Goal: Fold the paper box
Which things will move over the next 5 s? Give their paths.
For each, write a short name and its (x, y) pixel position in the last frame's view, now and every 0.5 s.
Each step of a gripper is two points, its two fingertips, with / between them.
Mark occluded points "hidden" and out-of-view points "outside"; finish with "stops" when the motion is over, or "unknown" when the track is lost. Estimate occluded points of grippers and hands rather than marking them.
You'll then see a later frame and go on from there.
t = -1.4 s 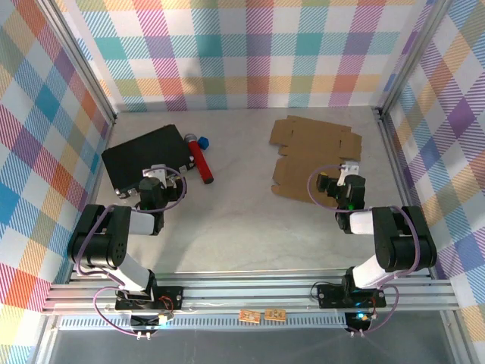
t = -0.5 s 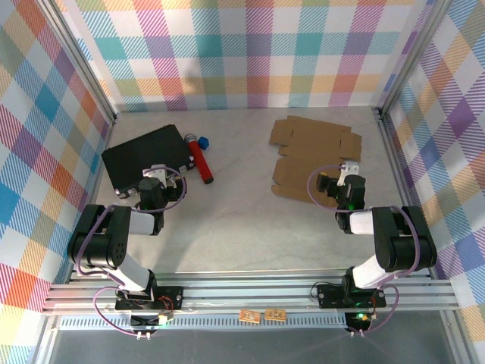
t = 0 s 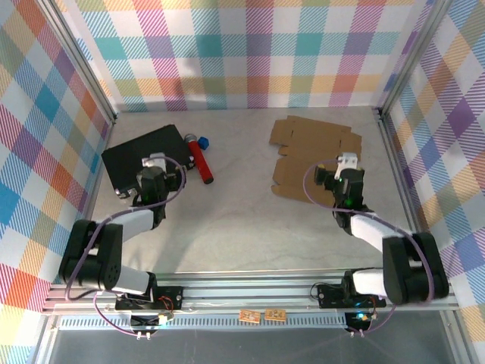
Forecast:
brown cardboard box: (312, 161) (312, 161) (312, 161) (311, 162) (313, 160) (309, 162) (307, 163) (299, 170) (293, 180) stops
robot's left gripper: (151, 172)/(177, 168) (181, 138)/(193, 118) (267, 196)/(279, 182) (276, 196)/(286, 181) (277, 192)/(284, 179) (278, 186)/(283, 177) (271, 197)/(279, 184) (256, 170)/(263, 156) (256, 167)/(262, 153) (261, 161)/(264, 152) (261, 151)/(261, 151)
robot's right gripper: (324, 166)/(351, 168) (320, 130)/(331, 137) (299, 166)/(308, 174) (297, 170)/(306, 177) (296, 171)/(304, 178) (287, 173)/(295, 181) (285, 174)/(292, 181) (279, 183)/(286, 190) (274, 194)/(281, 201) (273, 194)/(281, 201) (274, 181)/(283, 190)

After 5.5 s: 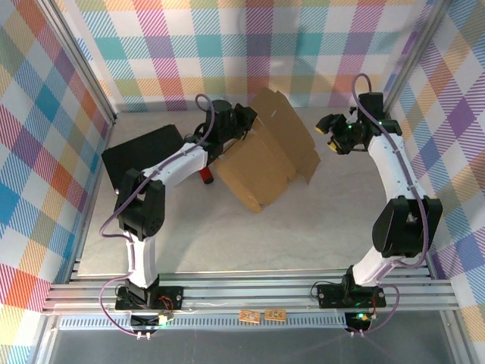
brown cardboard box: (267, 149) (251, 138) (271, 188) (272, 207) (268, 206) (265, 202) (272, 158) (268, 143) (264, 151) (268, 151) (275, 146)
robot's left gripper: (257, 114)/(257, 114) (261, 108)/(261, 108) (305, 181)/(305, 181) (301, 199)/(301, 199) (300, 199)/(300, 199) (297, 198)/(298, 198) (255, 132)/(274, 131) (249, 111)/(258, 92) (241, 116)/(247, 95) (243, 109)/(247, 93) (247, 111)/(248, 110)
robot's right gripper: (317, 129)/(327, 142) (321, 114)/(327, 129) (344, 144)/(351, 163) (339, 177)/(347, 196) (325, 162)/(332, 181) (307, 173)/(308, 176) (317, 109)/(317, 110) (282, 116)/(282, 116) (277, 120)/(278, 119) (278, 123)/(278, 122) (278, 130)/(284, 121)

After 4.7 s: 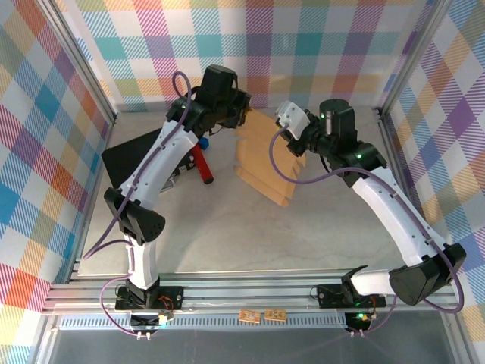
brown cardboard box: (269, 152) (280, 143) (288, 135) (289, 129) (296, 129) (316, 131) (296, 144) (292, 142) (290, 138) (291, 138) (290, 142)
robot's left gripper: (245, 110)/(247, 102) (245, 113)/(245, 113) (250, 110)/(250, 109) (250, 110)/(250, 110) (254, 112)/(253, 111) (213, 115)/(218, 94) (206, 115)/(216, 107) (238, 119)/(246, 104) (250, 128)/(256, 113) (260, 129)/(266, 113) (265, 116)/(265, 115)
robot's right gripper: (278, 126)/(279, 125) (284, 120)/(303, 106) (306, 113)/(310, 136) (278, 104)/(281, 122) (282, 111)/(282, 112) (320, 102)/(320, 103) (309, 105)/(309, 106) (302, 106)/(302, 107) (301, 107)/(301, 108) stops

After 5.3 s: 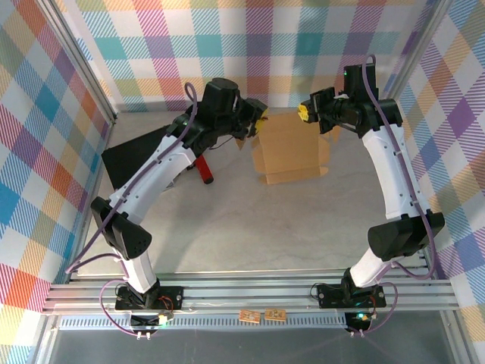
brown cardboard box: (289, 144) (287, 149) (286, 154) (281, 164) (275, 174) (274, 179) (274, 182) (275, 184) (278, 186) (286, 199) (285, 195)
robot's left gripper: (261, 119)/(265, 110) (214, 130)/(229, 127) (232, 143)/(249, 148) (239, 141)/(240, 142) (229, 164)/(230, 165) (231, 166)/(231, 167) (231, 174)/(231, 174) (231, 178)/(231, 178) (231, 180)/(231, 180) (222, 176)/(236, 176) (219, 186)/(220, 186)
robot's right gripper: (299, 110)/(300, 111) (295, 113)/(296, 114) (294, 112)/(294, 113) (295, 112)/(295, 113) (283, 125)/(288, 140) (277, 138)/(281, 154) (275, 141)/(278, 150) (270, 149)/(271, 151) (268, 147)/(268, 147) (270, 156)/(270, 156) (271, 153)/(272, 154)

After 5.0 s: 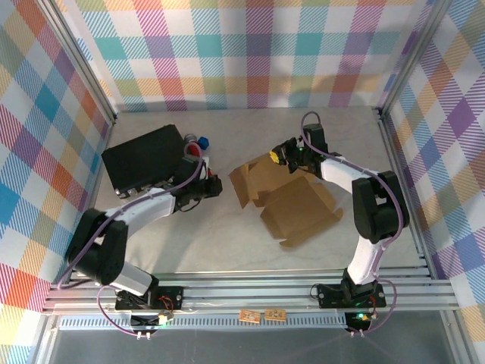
brown cardboard box: (285, 195) (281, 177) (283, 173) (285, 169) (286, 166) (286, 164) (285, 163) (283, 162) (281, 160) (280, 157) (278, 156)
robot's left gripper: (219, 185)/(220, 185) (230, 183)/(233, 183) (227, 179)/(232, 178) (240, 175)/(244, 176) (245, 171)/(250, 172) (248, 169)/(256, 171) (245, 167)/(256, 170) (245, 167)/(256, 170) (243, 163)/(255, 165) (243, 160)/(250, 161) (241, 156)/(248, 157)
robot's right gripper: (271, 153)/(272, 154) (268, 143)/(268, 143) (266, 144)/(266, 144) (268, 141)/(268, 142) (268, 137)/(268, 138) (268, 138)/(268, 138) (268, 137)/(268, 137) (268, 137)/(268, 137) (269, 136)/(269, 136) (269, 133)/(269, 134) (265, 132)/(265, 132)

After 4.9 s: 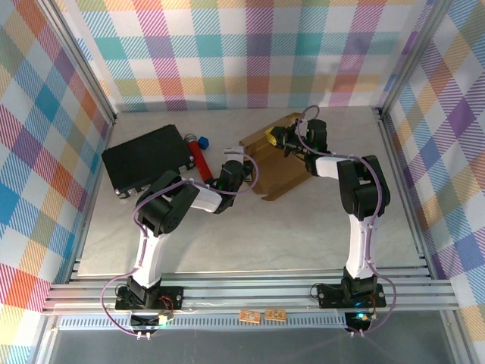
brown cardboard box: (279, 156) (276, 154) (277, 151) (277, 152) (277, 154) (278, 157) (277, 160) (273, 172) (271, 184) (271, 188) (272, 189)
robot's left gripper: (241, 158)/(248, 158) (242, 154)/(247, 154) (244, 151)/(245, 151) (243, 151)/(243, 151) (241, 144)/(243, 144) (240, 144)/(241, 144) (238, 139)/(239, 139) (232, 157)/(233, 157) (228, 169)/(228, 168) stops
robot's right gripper: (265, 133)/(265, 133) (265, 131)/(265, 132) (267, 129)/(267, 130) (267, 130)/(267, 130) (265, 131)/(265, 132) (264, 132)/(265, 143) (292, 95)/(298, 111) (306, 120)/(318, 134) (292, 132)/(302, 143) (281, 140)/(291, 150) (284, 148)/(284, 148)

